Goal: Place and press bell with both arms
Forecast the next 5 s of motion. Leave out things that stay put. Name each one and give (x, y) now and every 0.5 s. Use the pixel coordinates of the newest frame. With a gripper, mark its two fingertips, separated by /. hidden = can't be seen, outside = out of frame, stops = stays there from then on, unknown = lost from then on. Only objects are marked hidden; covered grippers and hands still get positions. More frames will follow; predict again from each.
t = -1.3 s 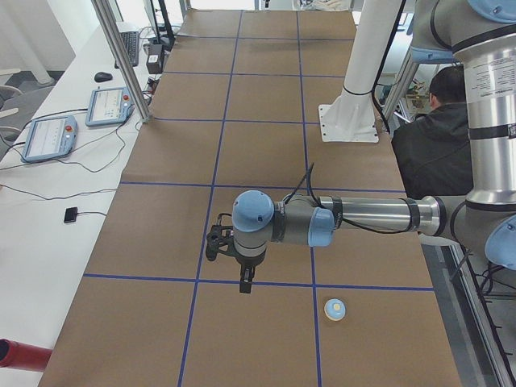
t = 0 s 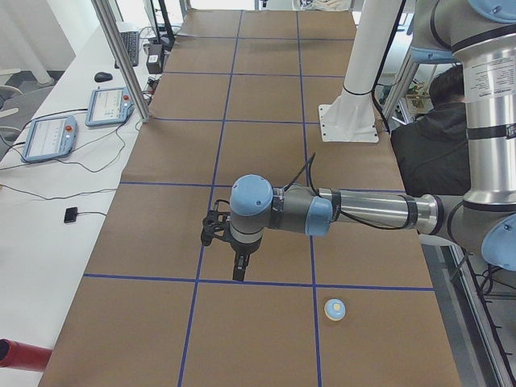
small blue bell: (335, 310) (335, 310) (335, 310) (335, 310) (335, 310) (335, 310) (335, 310) (335, 310) (335, 310) (335, 309) (330, 297)
robot's left gripper: (239, 276)/(246, 247) (240, 274)/(247, 246) (254, 281)/(261, 254) (281, 301)/(287, 275) (309, 317)/(314, 290) (325, 318)/(330, 291) (334, 321)/(337, 295) (336, 324)/(339, 297) (337, 323)/(340, 299) (338, 322)/(340, 302) (334, 315)/(337, 297)

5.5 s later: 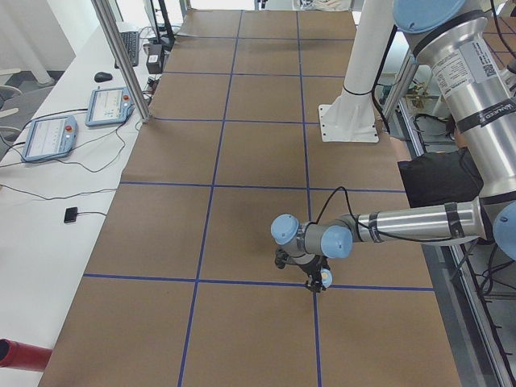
small blue bell: (322, 277) (288, 232) (254, 186) (238, 152) (235, 126) (243, 122) (250, 119) stops
robot's left gripper: (323, 288)/(327, 270) (290, 244)/(294, 228) (252, 193)/(256, 180) (235, 152)/(237, 142) (236, 134)/(237, 125) (246, 126)/(246, 118) (252, 125)/(253, 117) (250, 126)/(251, 114) (236, 116)/(237, 104) (224, 147)/(227, 131) (209, 199)/(219, 179)
robot's right gripper: (264, 12)/(260, 6) (264, 12)/(260, 6) (264, 12)/(260, 6) (264, 11)/(260, 6) (263, 11)/(260, 6) (263, 12)/(260, 6) (263, 12)/(260, 6) (263, 12)/(260, 6) (258, 11)/(255, 6) (249, 11)/(248, 9) (244, 16)/(243, 15)

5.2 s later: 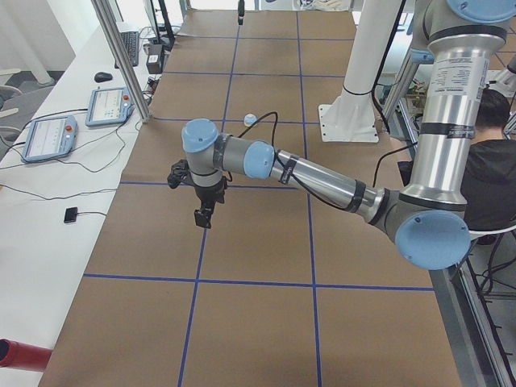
robot's left gripper: (208, 225)/(221, 203) (234, 272)/(244, 243) (258, 286)/(264, 256) (261, 290)/(267, 259) (262, 290)/(268, 259) (262, 290)/(268, 259) (262, 290)/(268, 259) (262, 290)/(268, 259) (262, 292)/(268, 262) (258, 293)/(261, 263) (263, 288)/(265, 258)
robot's right gripper: (242, 26)/(241, 24) (238, 45)/(237, 40) (246, 77)/(245, 68) (247, 105)/(246, 98) (247, 115)/(247, 115) (249, 117)/(249, 117) (250, 118)/(250, 118) (249, 116)/(249, 116) (241, 107)/(241, 105) (235, 80)/(235, 71) (234, 49)/(232, 41)

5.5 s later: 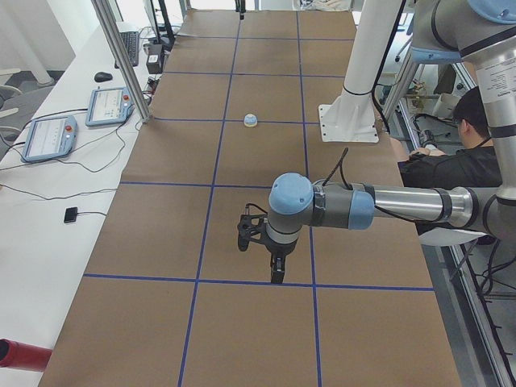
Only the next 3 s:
robot's right gripper: (243, 22)/(239, 15) (257, 6)/outside (265, 3)/outside stops

